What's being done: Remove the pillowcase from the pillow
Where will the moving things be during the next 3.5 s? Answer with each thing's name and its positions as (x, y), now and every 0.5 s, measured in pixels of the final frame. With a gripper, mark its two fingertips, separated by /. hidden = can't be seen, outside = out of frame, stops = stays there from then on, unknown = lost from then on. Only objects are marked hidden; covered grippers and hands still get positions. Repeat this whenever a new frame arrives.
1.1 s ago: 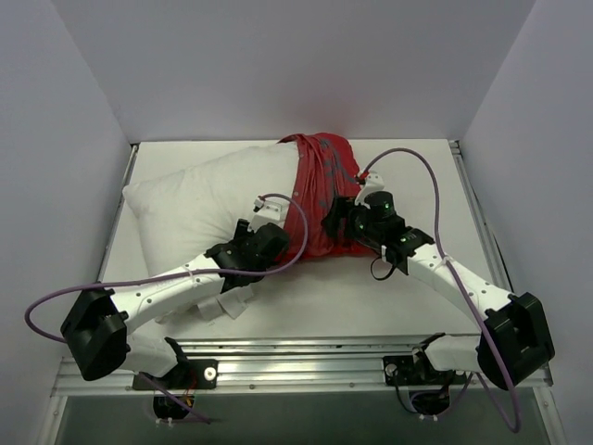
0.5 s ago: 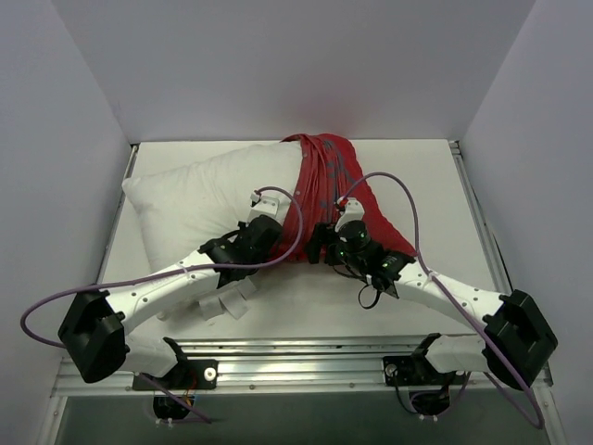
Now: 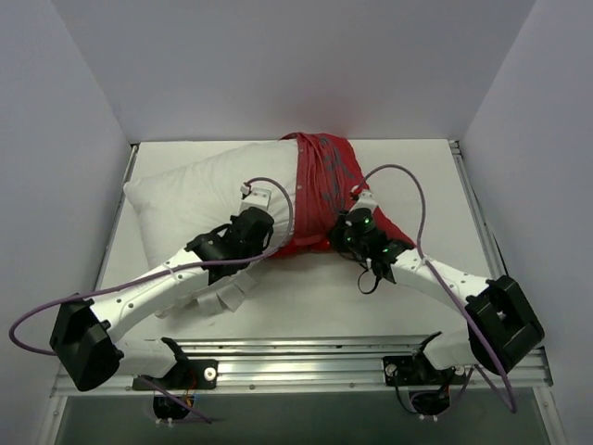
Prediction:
white pillow: (235, 210) (241, 228) (210, 220) (153, 191) (193, 210) (214, 227) (214, 232) (213, 234)
red patterned pillowcase: (335, 198) (382, 204) (400, 183) (431, 176) (432, 191) (385, 234) (384, 238) (385, 239)
robot's left gripper: (252, 240)/(252, 240) (206, 231)/(206, 231) (186, 198)/(187, 199) (150, 148)/(150, 148) (180, 178)/(181, 178) (150, 210)/(187, 201) (98, 199)/(142, 189) (65, 234)/(113, 223)
robot's right gripper: (331, 234)/(331, 234) (417, 188)/(418, 188) (449, 120)/(450, 120) (474, 99)/(475, 99) (476, 97)/(477, 98) (368, 150)/(389, 157) (458, 139)/(496, 155) (510, 210)/(555, 230)

